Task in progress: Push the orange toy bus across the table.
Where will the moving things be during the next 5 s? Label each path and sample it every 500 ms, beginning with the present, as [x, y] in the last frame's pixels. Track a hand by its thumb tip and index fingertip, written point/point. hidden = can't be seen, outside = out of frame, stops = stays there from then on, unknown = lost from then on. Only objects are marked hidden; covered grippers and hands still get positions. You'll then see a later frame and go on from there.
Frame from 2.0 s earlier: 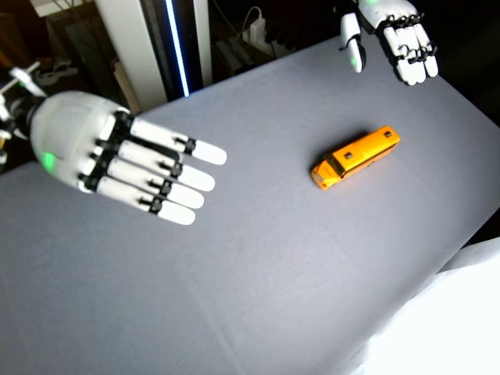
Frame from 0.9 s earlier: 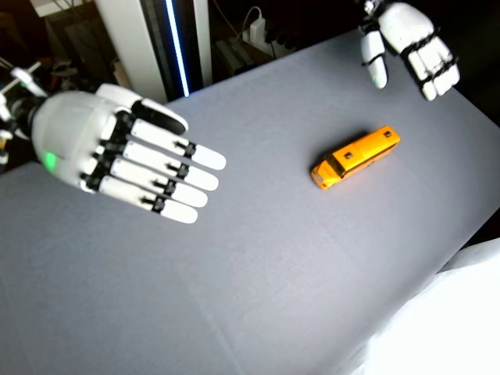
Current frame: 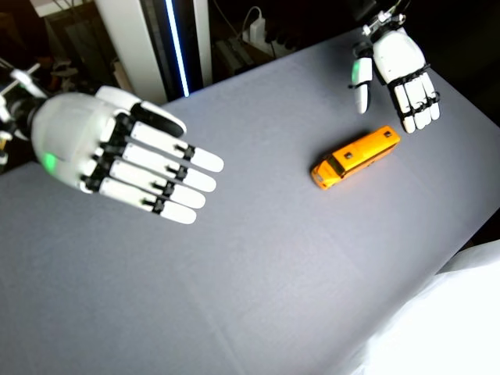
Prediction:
orange toy bus: [355, 158] [352, 159] [341, 165] [317, 179] [295, 191] [280, 199] [270, 204] stops
right robot hand: [362, 111]/[410, 130] [355, 114]/[400, 134] [346, 115]/[390, 137] [341, 113]/[385, 136] [342, 109]/[386, 132] [342, 109]/[385, 132] [341, 105]/[384, 128] [336, 100]/[380, 124] [316, 110]/[352, 140] [292, 120]/[320, 157] [283, 125]/[309, 163]

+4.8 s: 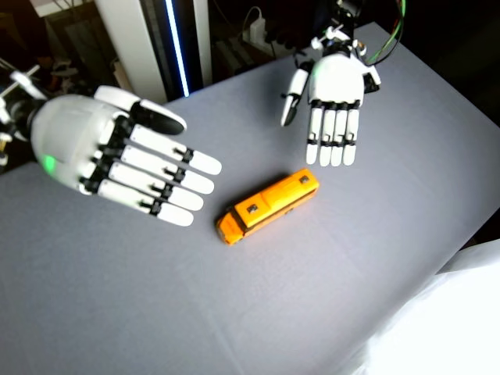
orange toy bus: [267, 206] [267, 206] [267, 206] [267, 206] [263, 209] [256, 213] [250, 216] [248, 217] [243, 219] [237, 221] [233, 222]
right robot hand: [284, 124]/[310, 162] [281, 127]/[306, 165] [311, 123]/[348, 159] [282, 130]/[308, 169] [274, 130]/[298, 170] [261, 134]/[280, 175] [247, 136]/[263, 178] [267, 131]/[293, 170] [278, 132]/[307, 171] [268, 141]/[290, 183] [266, 141]/[288, 184]

